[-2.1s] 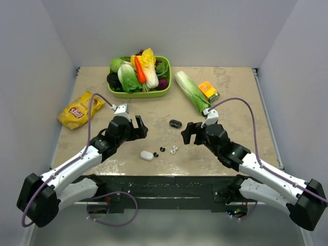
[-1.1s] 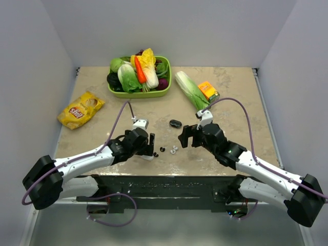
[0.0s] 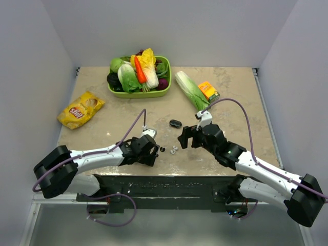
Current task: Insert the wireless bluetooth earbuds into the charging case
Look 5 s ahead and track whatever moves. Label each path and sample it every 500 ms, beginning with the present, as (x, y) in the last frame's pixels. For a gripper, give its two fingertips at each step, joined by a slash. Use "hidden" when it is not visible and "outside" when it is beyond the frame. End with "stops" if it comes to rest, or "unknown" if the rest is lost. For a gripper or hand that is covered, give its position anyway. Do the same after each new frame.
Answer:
white charging case: hidden hidden hidden (160, 139) (166, 139) stops
robot's left gripper: (138, 155)/(153, 160) (141, 155)/(152, 159) (147, 141)/(159, 145) (156, 137)/(165, 147) (165, 133)/(172, 146) (166, 134)/(172, 147) (165, 134)/(172, 147) stops
robot's right gripper: (178, 138)/(194, 133) (178, 138)/(194, 133) (177, 133)/(192, 129) (172, 125)/(187, 119) (168, 136)/(182, 128) (165, 140)/(178, 132) (167, 137)/(181, 129) (170, 133)/(183, 126) (167, 135)/(178, 128) (168, 134)/(180, 128) (166, 135)/(172, 131)

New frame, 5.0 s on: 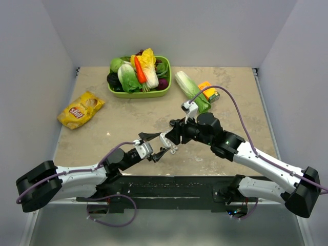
white charging case: (166, 140) (166, 140) (168, 139) (172, 136) (173, 139) (174, 142) (173, 143) stops
robot's left gripper: (162, 134)/(170, 147) (162, 134)/(170, 147) (163, 134)/(170, 147) (161, 131)/(172, 147) (170, 140)/(177, 157) (173, 141)/(175, 157) (175, 138)/(177, 152) (177, 140)/(178, 150) (178, 141)/(178, 152) (179, 145)/(178, 150) (178, 146)/(178, 150)
robot's right gripper: (166, 135)/(172, 131) (167, 135)/(171, 132) (169, 135)/(170, 134) (174, 130)/(174, 130) (177, 128)/(178, 127) (175, 135)/(175, 135) (175, 135)/(175, 135) (174, 136)/(174, 136) (174, 137)/(174, 136) (174, 137)/(174, 137) (171, 140)/(178, 132)

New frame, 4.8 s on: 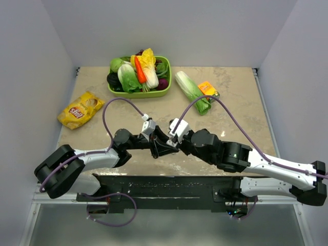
white charging case: (172, 143) (166, 143) (151, 139) (150, 137) stops
robot's left gripper: (179, 145)/(178, 150) (172, 144)/(172, 148) (155, 139)/(157, 143) (152, 136)/(154, 139) stops
robot's right gripper: (173, 139)/(175, 136) (181, 129)/(194, 120) (176, 146)/(184, 142) (172, 146)/(176, 144) (175, 153)/(179, 152) (175, 152)/(178, 151) (173, 150)/(178, 148) (172, 144)/(177, 143) (173, 147)/(178, 144) (170, 149)/(175, 147) (170, 148)/(174, 145)

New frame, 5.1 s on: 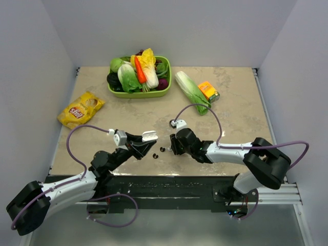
white charging case: (150, 136) (150, 136) (150, 136) (166, 147) (171, 153) (172, 155) (171, 154) (170, 151) stops
white earbud: hidden hidden (179, 131) (177, 149) (171, 153) (170, 155) (169, 154) (169, 151) stops
robot's left gripper: (153, 136)/(156, 140) (153, 136)/(156, 140) (153, 137)/(156, 140) (169, 148)/(170, 153) (177, 155)/(176, 160) (177, 158)/(176, 163) (177, 156)/(176, 161) (177, 154)/(176, 159) stops
robot's right gripper: (171, 147)/(175, 145) (174, 146)/(176, 146) (180, 131)/(180, 131) (178, 149)/(178, 148) (172, 153)/(172, 153) (171, 155)/(171, 154) (171, 153)/(171, 153) (169, 154)/(171, 149) (171, 151)/(173, 146) (170, 150)/(171, 147) (170, 149)/(170, 148)

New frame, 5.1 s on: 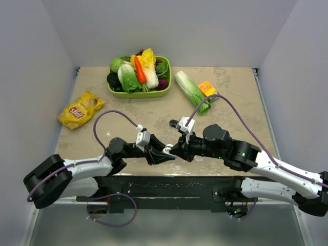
white charging case: (169, 150) (169, 154) (170, 156) (170, 158) (171, 159) (167, 156) (160, 150) (151, 143) stops
white earbud: (168, 150) (168, 154) (169, 156) (169, 158) (169, 159) (165, 157) (157, 152) (147, 145) stops
robot's left gripper: (175, 153)/(175, 158) (175, 156)/(174, 161) (175, 158)/(174, 163) (176, 160)/(175, 165) (176, 160)/(175, 166) (176, 158)/(175, 163) (160, 148)/(162, 153) (155, 143)/(157, 147) stops
robot's right gripper: (170, 150)/(170, 149) (170, 154)/(170, 153) (172, 155)/(173, 154) (171, 158)/(171, 157) (170, 160)/(171, 157) (174, 150)/(178, 141) (183, 139)/(187, 137) (172, 150)/(172, 150) (169, 149)/(175, 146) (174, 141)/(174, 140) (172, 143)/(172, 143)

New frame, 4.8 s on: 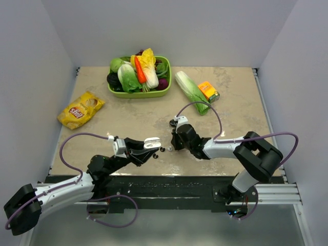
robot's right gripper: (172, 142)/(172, 142) (173, 147)/(173, 147) (170, 152)/(170, 152) (166, 152)/(170, 148) (164, 152)/(168, 149) (163, 151)/(168, 148) (166, 149)/(168, 148) (167, 148)/(168, 148) (180, 133)/(180, 133) (179, 136)/(183, 137) (177, 135)/(186, 134)

